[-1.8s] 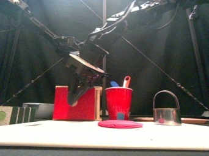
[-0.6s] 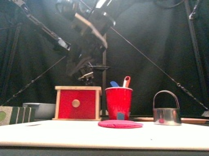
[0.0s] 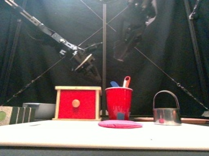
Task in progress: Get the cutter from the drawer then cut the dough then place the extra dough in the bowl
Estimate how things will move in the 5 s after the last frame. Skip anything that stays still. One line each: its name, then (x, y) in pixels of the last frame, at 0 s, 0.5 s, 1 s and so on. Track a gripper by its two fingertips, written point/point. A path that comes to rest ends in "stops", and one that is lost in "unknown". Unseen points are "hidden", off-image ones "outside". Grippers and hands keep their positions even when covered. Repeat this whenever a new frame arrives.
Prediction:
round metal cutter with handle: (167, 111) (167, 111) (167, 111) (167, 111) (150, 100) (130, 95) (121, 100) (121, 105) (119, 106) stops
robot's left gripper: (101, 78)/(102, 77) (104, 42)/(104, 40) (91, 29)/(91, 27) (87, 34)/(87, 32) (84, 43)/(85, 41) (83, 50)/(83, 48) (78, 59)/(78, 57) (76, 61)/(77, 59) stops
robot's right gripper: (109, 50)/(113, 52) (150, 56)/(149, 62) (156, 77)/(154, 82) (156, 92)/(153, 95) (142, 78)/(141, 80) (116, 72)/(118, 75) (109, 76)/(111, 79) (108, 81)/(110, 83) (105, 79)/(108, 82) (105, 82)/(108, 85) (104, 81)/(109, 85)

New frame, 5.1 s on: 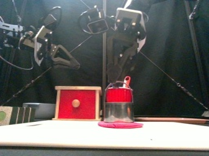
robot's left gripper: (76, 61)/(76, 60) (81, 52)/(81, 50) (94, 53)/(93, 44) (104, 50)/(104, 31) (99, 54)/(97, 36) (102, 67)/(100, 54) (101, 80)/(100, 68) (101, 87)/(101, 81) (107, 90)/(107, 85) (107, 93)/(105, 88) (105, 94)/(104, 89)
robot's right gripper: (103, 74)/(108, 79) (127, 25)/(125, 45) (149, 28)/(139, 51) (150, 37)/(136, 55) (137, 59)/(133, 69) (139, 56)/(131, 72) (138, 66)/(129, 81) (130, 71)/(124, 84) (124, 72)/(120, 86) (123, 77)/(120, 88) (122, 86)/(120, 93)

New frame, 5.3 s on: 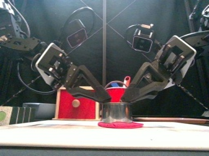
robot's left gripper: (103, 95)/(102, 92) (103, 96)/(101, 93) (105, 93)/(103, 90) (105, 95)/(102, 93) (100, 108)/(95, 109) (102, 111)/(97, 112) (100, 115)/(95, 116) (99, 117)/(94, 119) (97, 120)/(92, 122) stops
robot's right gripper: (122, 89)/(120, 96) (121, 88)/(119, 92) (123, 88)/(120, 92) (123, 89)/(121, 93) (125, 98)/(123, 101) (133, 106)/(131, 109) (136, 110)/(133, 113) (137, 112)/(134, 115) (139, 117)/(136, 119) stops

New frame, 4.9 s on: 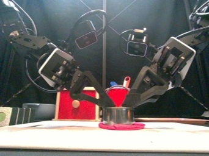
robot's left gripper: (97, 121)/(92, 122) (97, 121)/(92, 122) (97, 121)/(92, 122) (98, 115)/(94, 115) (101, 113)/(96, 112) (102, 106)/(97, 102) (103, 94)/(100, 90) (103, 81)/(99, 76) (96, 92)/(93, 90) (101, 95)/(100, 95) (105, 100)/(105, 102)
robot's right gripper: (139, 117)/(136, 119) (138, 117)/(135, 119) (136, 117)/(134, 119) (136, 113)/(133, 115) (135, 111)/(132, 113) (132, 105)/(127, 112) (127, 94)/(122, 103) (123, 82)/(118, 92) (124, 81)/(119, 91) (118, 77)/(115, 87) (114, 82)/(111, 91)

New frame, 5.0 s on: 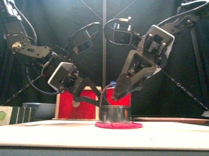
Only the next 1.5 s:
robot's left gripper: (106, 100)/(105, 101) (112, 107)/(111, 109) (111, 112)/(110, 114) (111, 114)/(110, 117)

